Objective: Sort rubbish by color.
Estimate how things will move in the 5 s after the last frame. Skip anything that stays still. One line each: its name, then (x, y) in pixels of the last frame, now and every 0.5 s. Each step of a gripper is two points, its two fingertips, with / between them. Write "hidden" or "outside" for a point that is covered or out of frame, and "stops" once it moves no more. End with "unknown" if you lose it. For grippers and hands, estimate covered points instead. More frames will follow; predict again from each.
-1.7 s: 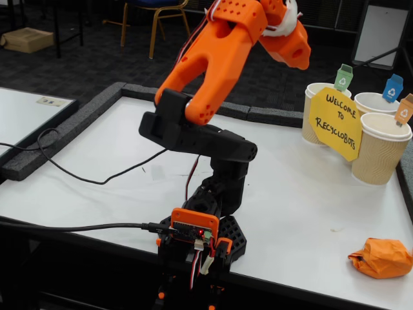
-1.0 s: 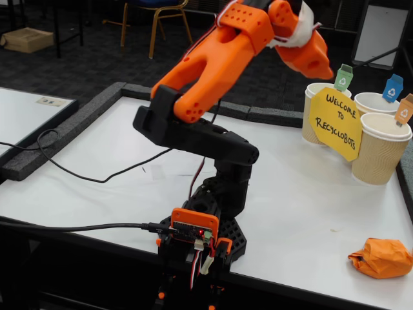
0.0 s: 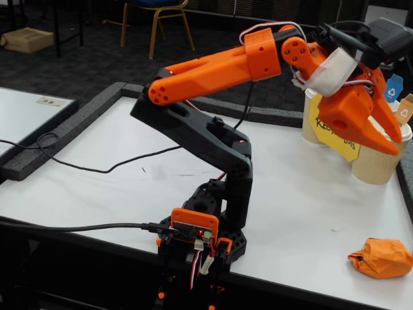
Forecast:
crumpled orange paper: (381, 258) (381, 258) (381, 258) (381, 258) (381, 258) (381, 259) (380, 261) (378, 251) (373, 196) (367, 142) (363, 96)
gripper: (394, 152)/(394, 152) (395, 182)/(395, 182) (402, 203)/(402, 203) (383, 238)/(383, 238) (399, 250)/(399, 250) (391, 259)/(394, 238) (397, 270)/(400, 253) (392, 262)/(392, 260) (396, 226)/(397, 224) (397, 148)/(397, 145) (373, 94)/(373, 91)

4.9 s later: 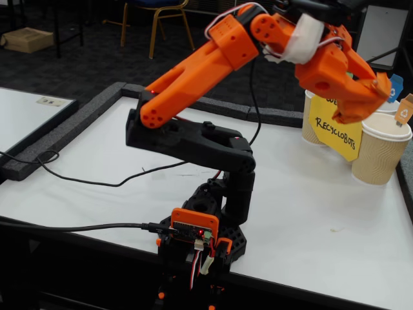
crumpled orange paper: (363, 99) (363, 84) (358, 72) (333, 71) (315, 70) (310, 68) (327, 69) (364, 77) (379, 85) (389, 93) (397, 99)
gripper: (376, 99)/(376, 97) (365, 78)/(364, 75) (378, 67)/(378, 65) (349, 69)/(348, 67) (325, 65)/(324, 63) (323, 64)/(322, 62) (341, 59)/(340, 57) (380, 73)/(379, 71) (403, 78)/(402, 76) (412, 83)/(411, 81) outside/(410, 78)

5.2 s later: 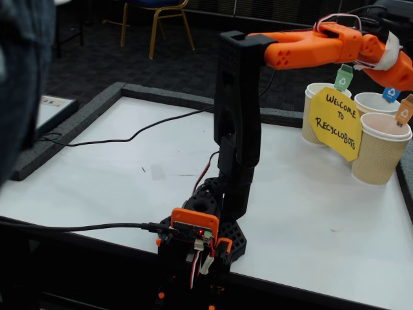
gripper: outside/(408, 76) (407, 91)/(407, 91) (377, 76)/(377, 76) (355, 64)/(355, 64) (314, 61)/(314, 61) (300, 50)/(299, 50) (305, 67)/(305, 67) (303, 100)/(303, 100) (270, 117)/(270, 117) (237, 141)/(237, 141) (233, 159)/(233, 159)

